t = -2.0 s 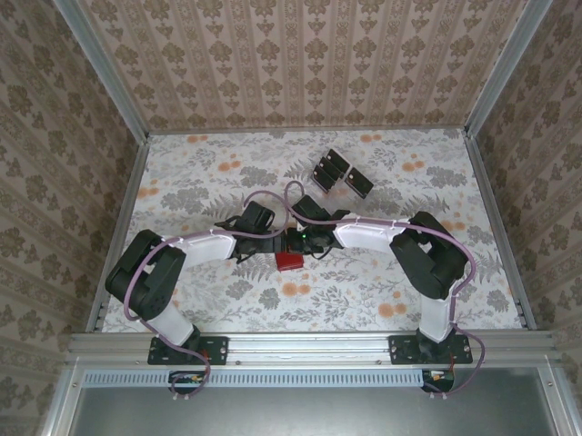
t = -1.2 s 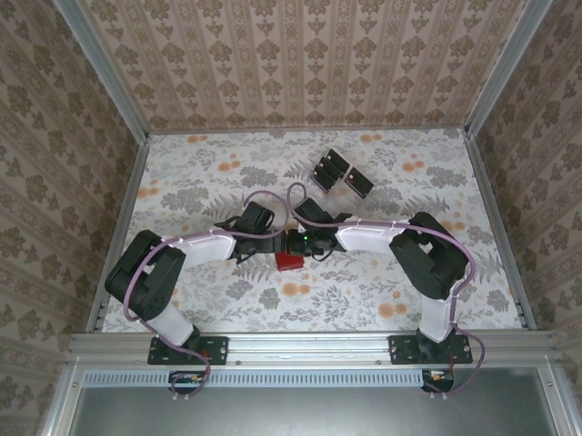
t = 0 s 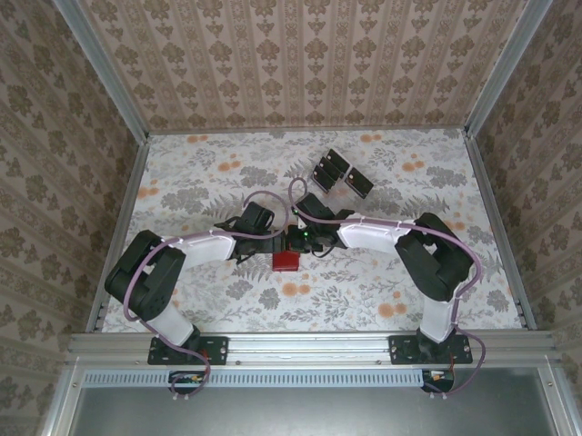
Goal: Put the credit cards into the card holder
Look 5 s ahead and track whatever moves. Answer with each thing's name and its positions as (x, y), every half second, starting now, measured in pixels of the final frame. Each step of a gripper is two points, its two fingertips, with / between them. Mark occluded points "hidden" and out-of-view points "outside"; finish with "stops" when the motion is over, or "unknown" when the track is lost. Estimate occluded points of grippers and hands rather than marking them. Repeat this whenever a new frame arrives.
robot's left gripper: (249, 241)/(278, 241) (249, 241)/(278, 241) (245, 240)/(275, 239) (246, 240)/(275, 239) (246, 240)/(275, 239) (245, 239)/(274, 238) (234, 221)/(264, 217) (221, 222)/(251, 215) (236, 234)/(264, 229) (239, 232)/(267, 227) (245, 234)/(272, 231)
robot's right gripper: (287, 247)/(287, 247) (288, 249)/(288, 249) (286, 248)/(286, 248) (286, 249)/(286, 249) (286, 249)/(286, 249) (282, 247)/(289, 248) (277, 227)/(294, 229) (300, 240)/(319, 240) (288, 243)/(300, 241) (296, 246)/(304, 244) (299, 245)/(300, 245)

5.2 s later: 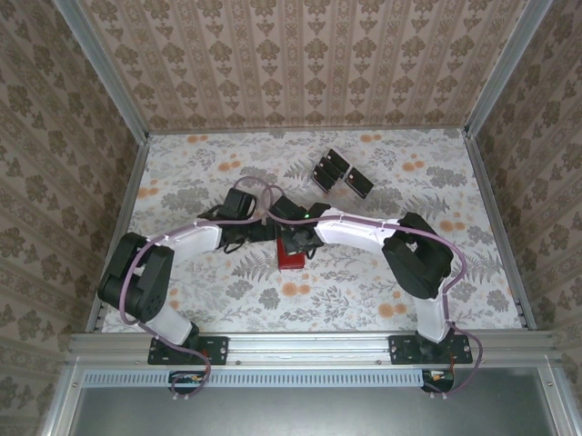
robot's left gripper: (248, 233)/(275, 230) (250, 236)/(278, 234) (250, 236)/(278, 234) (250, 236)/(278, 234) (250, 236)/(278, 234) (250, 236)/(278, 234) (250, 236)/(278, 234) (246, 233)/(274, 229) (219, 199)/(249, 193) (161, 205)/(197, 202) (167, 214)/(200, 212)
robot's right gripper: (298, 244)/(298, 244) (292, 244)/(292, 244) (290, 244)/(290, 244) (290, 248)/(290, 248) (290, 249)/(290, 249) (291, 248)/(291, 248) (291, 248)/(291, 248) (281, 239)/(297, 241) (300, 210)/(328, 213) (401, 196)/(436, 206) (413, 216)/(446, 227)

